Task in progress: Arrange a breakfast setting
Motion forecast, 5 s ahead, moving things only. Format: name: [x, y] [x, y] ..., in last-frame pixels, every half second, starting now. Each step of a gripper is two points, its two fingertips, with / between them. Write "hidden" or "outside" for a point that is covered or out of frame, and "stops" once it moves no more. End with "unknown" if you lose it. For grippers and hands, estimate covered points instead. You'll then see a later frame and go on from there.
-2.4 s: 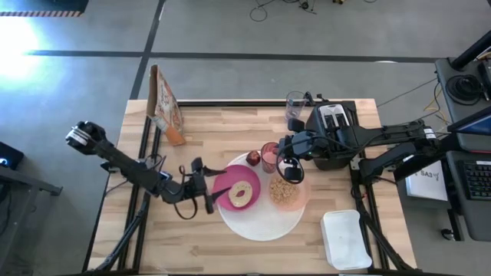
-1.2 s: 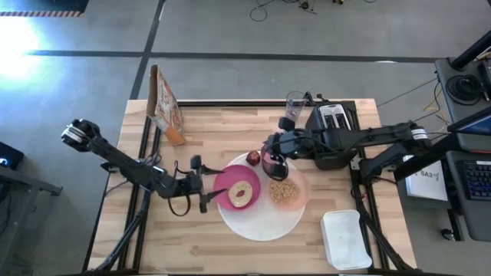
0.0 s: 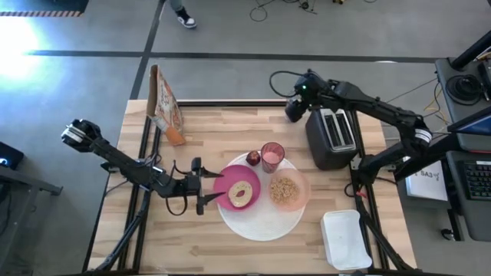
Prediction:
spoon with teal handle: hidden hidden hidden hidden hidden [298, 103] [294, 101] [285, 117] [272, 151] [262, 176] [256, 180]
robot's left gripper: [225, 177]/[226, 192] [225, 176]/[226, 191] [225, 174]/[227, 189] [225, 171]/[227, 186] [225, 172]/[227, 186] [225, 172]/[227, 187] [226, 173]/[228, 188] [228, 161]/[232, 173] [253, 171]/[255, 182] [260, 172]/[264, 182] [262, 172]/[264, 177]
robot's right gripper: [293, 106]/[300, 100] [289, 102]/[297, 96] [287, 105]/[295, 98] [288, 102]/[292, 98] [292, 99]/[292, 99] [295, 94]/[295, 94] [292, 92]/[292, 92] [286, 104]/[286, 104] [270, 157]/[270, 157] [268, 180]/[268, 180] [264, 182]/[264, 182]

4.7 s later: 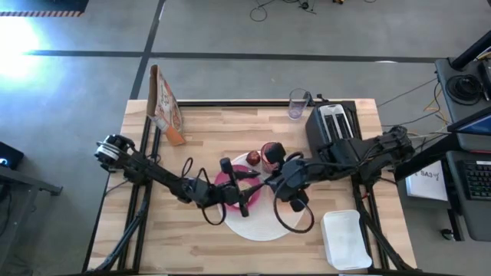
spoon with teal handle: [259, 182] [256, 180] [256, 178] [257, 171] [258, 166] [263, 169] [271, 174] [275, 176] [275, 174] [276, 167] [287, 154]
robot's left gripper: [261, 173]/[264, 183] [262, 174]/[262, 174] [262, 176]/[262, 176] [259, 169]/[259, 169] [263, 167]/[263, 167] [267, 166]/[267, 166] [273, 178]/[273, 178] [276, 180]/[276, 180] [275, 176]/[275, 176] [271, 164]/[272, 171] [260, 165]/[262, 173]
robot's right gripper: [266, 181]/[266, 181] [264, 183]/[264, 183] [267, 182]/[266, 179] [272, 180]/[272, 170] [273, 180]/[277, 174] [276, 186]/[281, 180] [277, 187]/[281, 180] [278, 184]/[279, 182] [277, 183]/[277, 183] [278, 176]/[278, 175] [293, 157]/[293, 157]

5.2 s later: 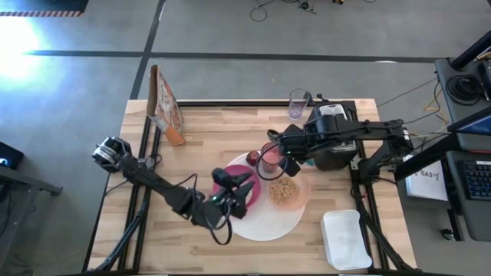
spoon with teal handle: [291, 148] [304, 165] [315, 178] [317, 184] stops
robot's left gripper: [253, 172]/[256, 179] [228, 182]/[233, 189] [216, 187]/[222, 194] [216, 187]/[221, 194] [216, 187]/[221, 194] [216, 187]/[221, 194] [217, 189]/[222, 196] [210, 179]/[215, 188] [205, 175]/[210, 185] stops
robot's right gripper: [296, 155]/[296, 155] [316, 162]/[317, 162] [318, 184]/[319, 184] [317, 191]/[318, 191] [315, 193]/[315, 192] [313, 193]/[317, 192] [307, 197]/[310, 194] [317, 188]/[319, 185] [303, 187]/[303, 183] stops

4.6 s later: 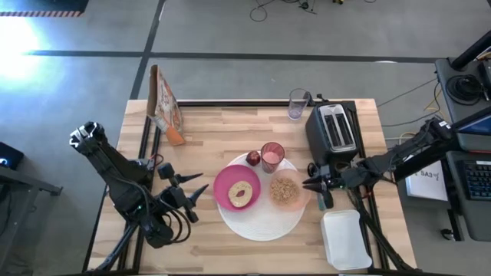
robot's left gripper: [203, 174]/[208, 183] [203, 174]/[208, 183] [203, 174]/[208, 183] [205, 178]/[209, 187] [207, 179]/[211, 189] [207, 179]/[211, 188] [203, 168]/[208, 177] [197, 157]/[199, 163] [193, 151]/[195, 156] [191, 149]/[192, 154] [188, 146]/[189, 150]

